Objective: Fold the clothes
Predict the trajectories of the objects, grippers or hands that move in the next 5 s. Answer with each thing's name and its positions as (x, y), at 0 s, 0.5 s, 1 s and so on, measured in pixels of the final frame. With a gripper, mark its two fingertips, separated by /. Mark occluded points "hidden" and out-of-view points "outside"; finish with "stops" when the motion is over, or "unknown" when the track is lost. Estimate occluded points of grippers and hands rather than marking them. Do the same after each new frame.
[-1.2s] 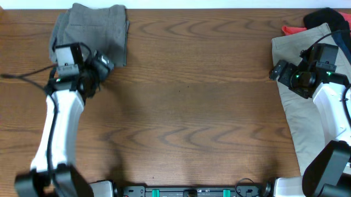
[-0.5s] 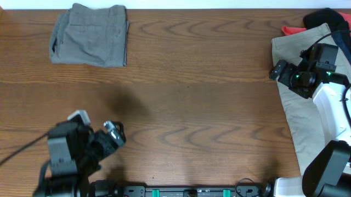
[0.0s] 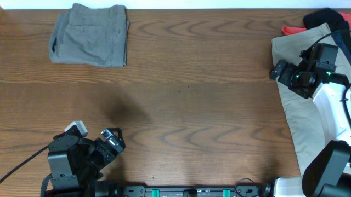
robot's left gripper: (95, 147)/(118, 131) (91, 134)/(116, 122) (89, 117)/(114, 110) (90, 114)/(116, 108) stops
robot's right gripper: (271, 71)/(294, 84) (271, 71)/(294, 84) (271, 71)/(294, 84) (271, 71)/(294, 84) (271, 71)/(294, 84) (271, 71)/(294, 84) (271, 71)/(294, 84) (257, 62)/(285, 68) (262, 96)/(295, 95) (249, 111)/(278, 105) (248, 110)/(277, 105)

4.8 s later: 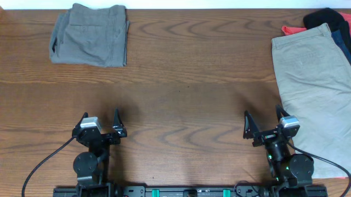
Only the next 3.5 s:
robot's right gripper: (246, 111)/(275, 105) (256, 109)/(285, 109) (261, 108)/(290, 110) stops

